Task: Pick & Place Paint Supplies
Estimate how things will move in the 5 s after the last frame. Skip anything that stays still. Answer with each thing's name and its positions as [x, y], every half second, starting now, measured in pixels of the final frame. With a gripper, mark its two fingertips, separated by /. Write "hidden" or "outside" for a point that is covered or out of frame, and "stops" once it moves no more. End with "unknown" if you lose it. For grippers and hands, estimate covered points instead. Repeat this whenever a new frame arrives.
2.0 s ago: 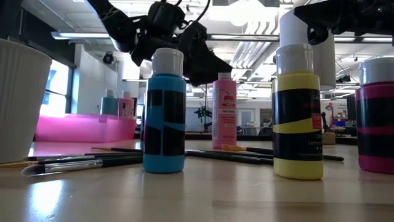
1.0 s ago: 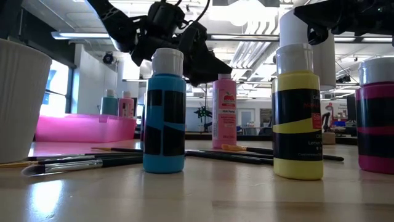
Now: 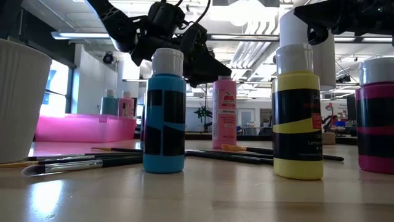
pink paint bottle: [224, 112] [224, 112] [223, 112] [217, 109] [196, 94] [155, 73] [114, 83] [89, 91] [89, 99] [87, 110] [86, 112]
robot's left gripper: [231, 79]/[232, 73] [231, 78]/[232, 73] [232, 78]/[233, 73] [224, 80]/[225, 75] [203, 67]/[204, 64] [158, 40]/[160, 38] [111, 58]/[116, 57] [86, 70]/[94, 71] [91, 76]/[98, 76] [90, 87]/[98, 87] [85, 89]/[94, 89]

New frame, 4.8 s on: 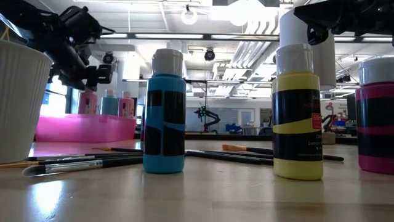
robot's left gripper: [88, 89]/[96, 90] [85, 89]/[95, 89] [81, 88]/[100, 90] [90, 69]/[108, 71] [98, 79]/[103, 77] [83, 87]/[83, 87] [81, 107]/[81, 107] [84, 113]/[85, 113] [88, 113]/[88, 113] [92, 110]/[92, 110] [83, 115]/[83, 115]

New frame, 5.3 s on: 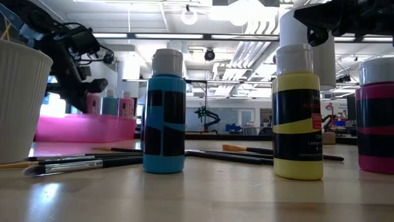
robot's left gripper: [86, 111]/[86, 111] [88, 115]/[88, 115] [99, 109]/[99, 109] [114, 93]/[114, 93] [134, 71]/[134, 71] [135, 59]/[135, 59] [135, 60]/[135, 60] [148, 63]/[144, 58] [144, 56]/[132, 46] [144, 57]/[131, 49] [150, 64]/[137, 53]

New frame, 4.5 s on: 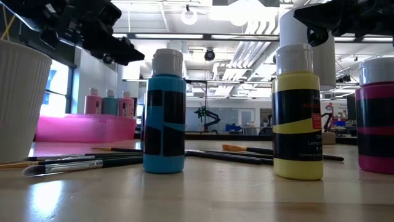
robot's left gripper: [144, 57]/[131, 49] [150, 64]/[137, 53] [159, 64]/[150, 53] [154, 74]/[144, 66] [159, 100]/[150, 94] [160, 112]/[151, 106] [165, 104]/[156, 96] [163, 106]/[154, 99] stops

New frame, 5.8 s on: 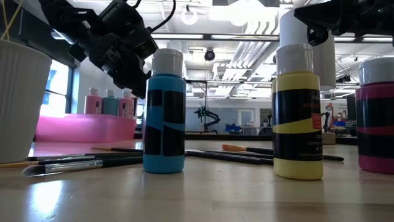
teal paint bottle with black label: [152, 118] [144, 106] [136, 94] [127, 82] [98, 95] [80, 111] [75, 116] [74, 119] [72, 121] stops
robot's left gripper: [165, 99]/[161, 95] [172, 83]/[171, 80] [161, 73]/[162, 71] [132, 71]/[134, 69] [98, 80]/[103, 79] [80, 99]/[86, 99] [77, 99]/[84, 98] [73, 108]/[80, 107] [72, 107]/[80, 107] [70, 107]/[81, 107] [80, 99]/[92, 98]

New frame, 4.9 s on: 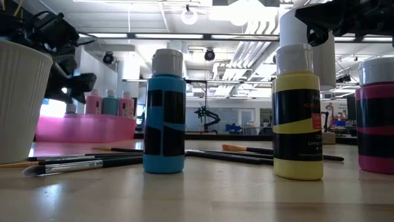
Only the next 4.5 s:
robot's left gripper: [74, 102]/[86, 102] [94, 84]/[104, 81] [115, 74]/[121, 68] [140, 56]/[139, 48] [143, 55]/[140, 47] [149, 27]/[144, 14] outside outside [179, 9]/outside [192, 2]/outside
robot's right gripper: [296, 14]/[296, 14] [296, 14]/[296, 14] [296, 13]/[296, 13] [296, 13]/[296, 13] [296, 13]/[296, 13] [296, 16]/[296, 16] [299, 21]/[299, 21] [300, 27]/[300, 27] stops

